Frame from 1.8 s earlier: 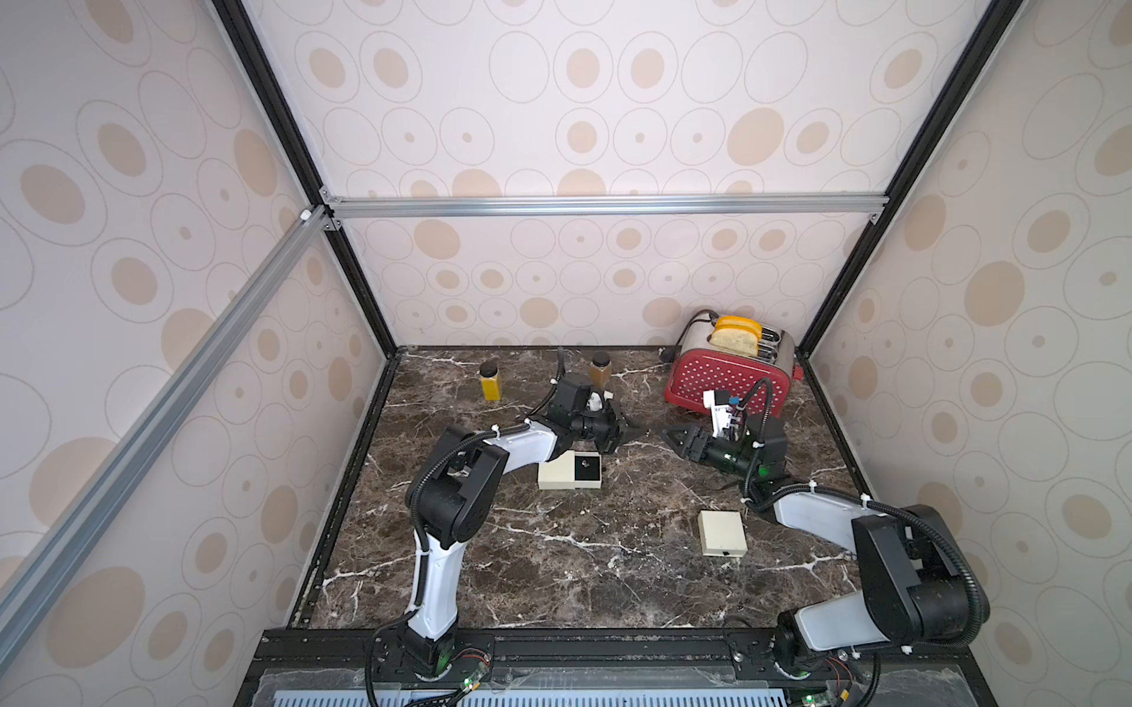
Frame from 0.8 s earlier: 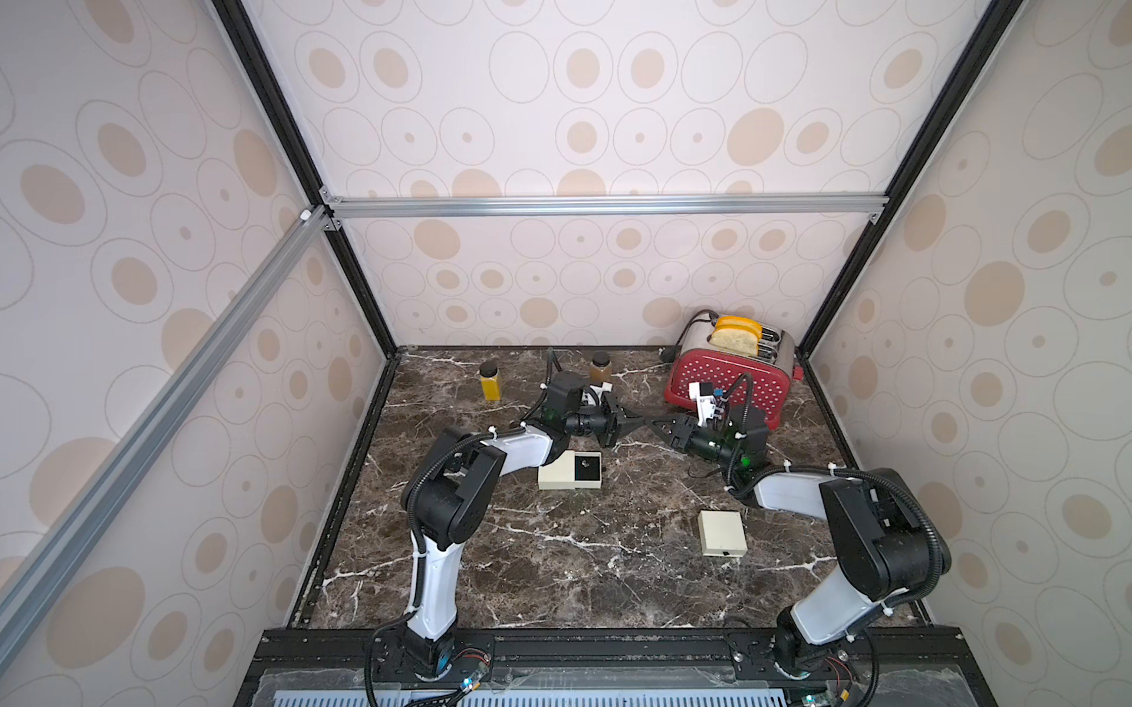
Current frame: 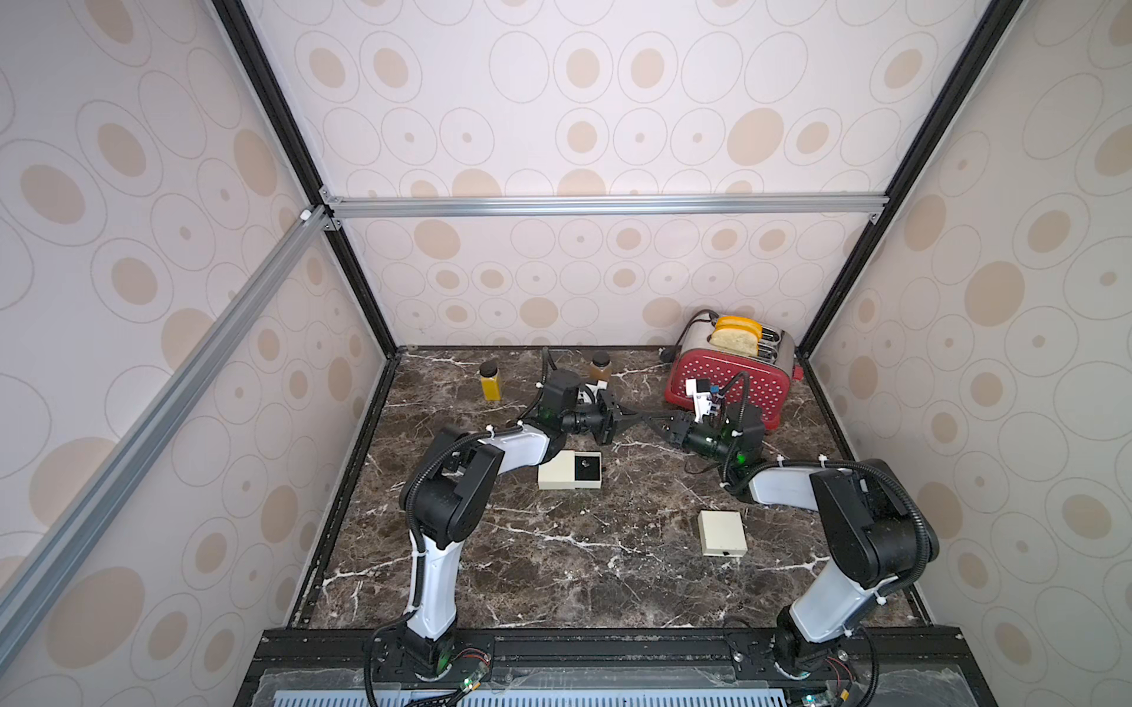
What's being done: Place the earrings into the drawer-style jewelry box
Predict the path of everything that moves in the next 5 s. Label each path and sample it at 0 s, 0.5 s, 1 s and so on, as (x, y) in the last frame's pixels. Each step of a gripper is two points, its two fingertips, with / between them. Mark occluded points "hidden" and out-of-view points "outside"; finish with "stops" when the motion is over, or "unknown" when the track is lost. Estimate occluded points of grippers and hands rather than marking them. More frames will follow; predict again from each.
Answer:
tiny earring: (646, 417) (641, 422) (631, 430) (604, 451) hidden hidden hidden hidden hidden hidden hidden
robot's left gripper: (645, 418)/(645, 418) (641, 418)/(641, 418) (636, 442)/(643, 423) (550, 457)/(572, 427) (518, 487)/(544, 457) stops
robot's right gripper: (643, 418)/(644, 420) (642, 419)/(642, 419) (632, 435)/(632, 435) (611, 447)/(611, 447) (585, 457)/(585, 457) stops

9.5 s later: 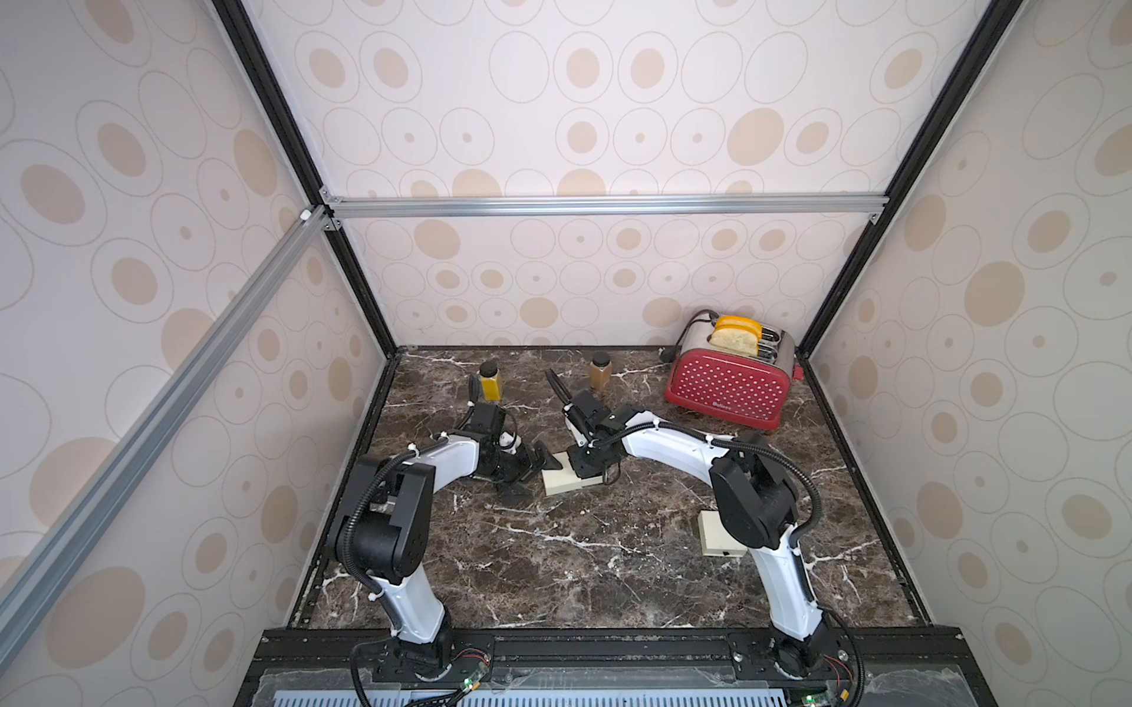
cream drawer jewelry box: (571, 470) (572, 470) (573, 471) (574, 471) (573, 470) (578, 454) (586, 436) (592, 426) stops
robot's left gripper: (536, 495)/(562, 467) (536, 495)/(562, 467) (536, 495)/(562, 468) (548, 480)/(575, 454) (555, 477)/(582, 451) (559, 468)/(586, 443) (578, 430)/(604, 407) (559, 436)/(588, 414) (551, 448)/(586, 431) (579, 511)/(617, 503) (585, 511)/(622, 505)
robot's right gripper: (580, 469)/(586, 467) (582, 470)/(587, 469) (584, 458)/(605, 454) (576, 466)/(610, 461) (579, 468)/(598, 466) (582, 459)/(590, 458) (601, 425)/(610, 426) (602, 425)/(624, 426) (642, 435)/(681, 432) (696, 532)/(744, 534) (698, 530)/(745, 537)

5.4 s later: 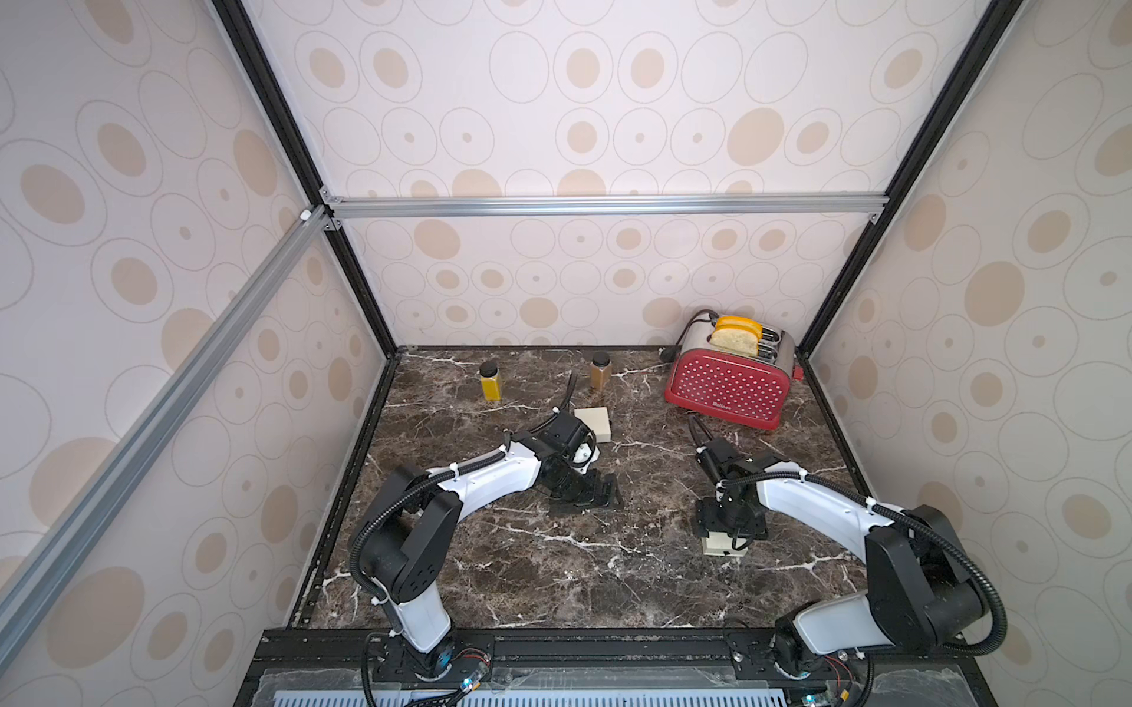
cream drawer jewelry box: (723, 534) (723, 532) (653, 491) (622, 486) (615, 485) (614, 486) (612, 485) stops
robot's left gripper: (585, 512)/(622, 505) (587, 509)/(624, 502) (570, 502)/(604, 488) (553, 496)/(586, 478) (588, 467)/(620, 451) (597, 474)/(626, 462) (587, 481)/(617, 468) (575, 490)/(607, 476) stops
robot's right gripper: (704, 530)/(743, 537) (704, 530)/(742, 535) (641, 492)/(673, 482) (607, 493)/(633, 475) (633, 504)/(665, 501) (631, 497)/(648, 504) (610, 479)/(624, 484) (617, 477)/(632, 481) (629, 473)/(638, 475) (625, 478)/(631, 481) (623, 475)/(623, 475)

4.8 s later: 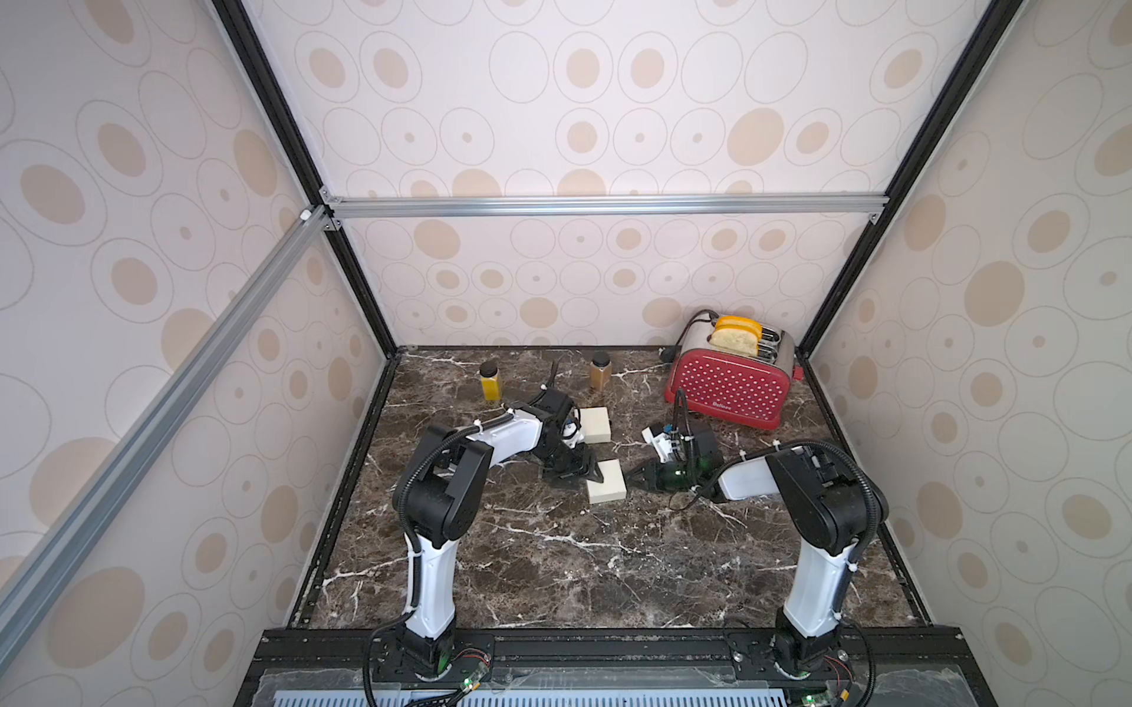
cream drawer jewelry box: (605, 481) (605, 481) (606, 481) (606, 481) (607, 481) (619, 477) (629, 481) (630, 486) (630, 486) (632, 485) (642, 484)
robot's left gripper: (582, 487)/(603, 480) (579, 487)/(599, 480) (577, 488)/(596, 481) (576, 489)/(595, 482) (577, 490)/(595, 483) (577, 490)/(596, 484) (574, 493)/(594, 487) (597, 481)/(622, 477) (605, 496)/(629, 492) (602, 497)/(623, 493) (595, 498)/(614, 492)
robot's right gripper: (624, 479)/(625, 480) (626, 477)/(626, 477) (634, 484)/(634, 484) (623, 468)/(634, 471) (622, 472)/(633, 473) (635, 472)/(645, 472) (653, 477)/(663, 476) (646, 472)/(657, 472) (646, 477)/(657, 477) (652, 481)/(662, 480) (660, 479)/(669, 479)

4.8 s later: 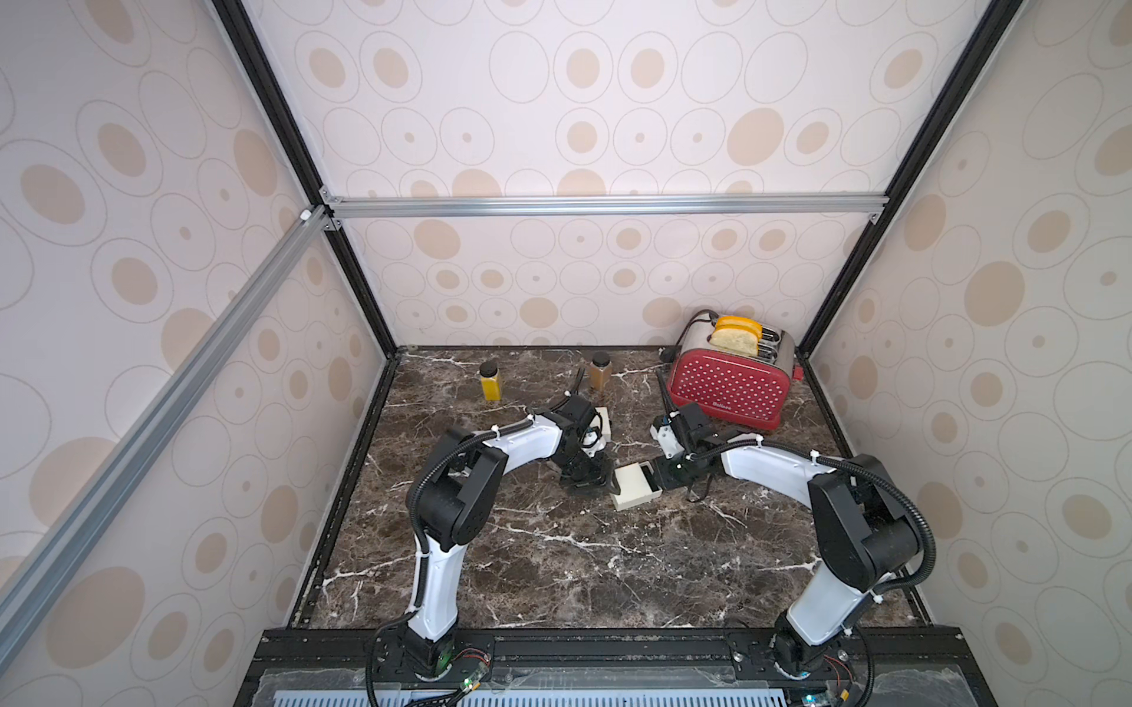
robot's left gripper: (595, 498)/(616, 492) (594, 497)/(614, 491) (590, 495)/(611, 490) (581, 491)/(618, 497) (585, 472)/(612, 504) (615, 466)/(636, 503) (613, 479)/(633, 515) (617, 474)/(636, 507) (618, 477)/(635, 505) stops

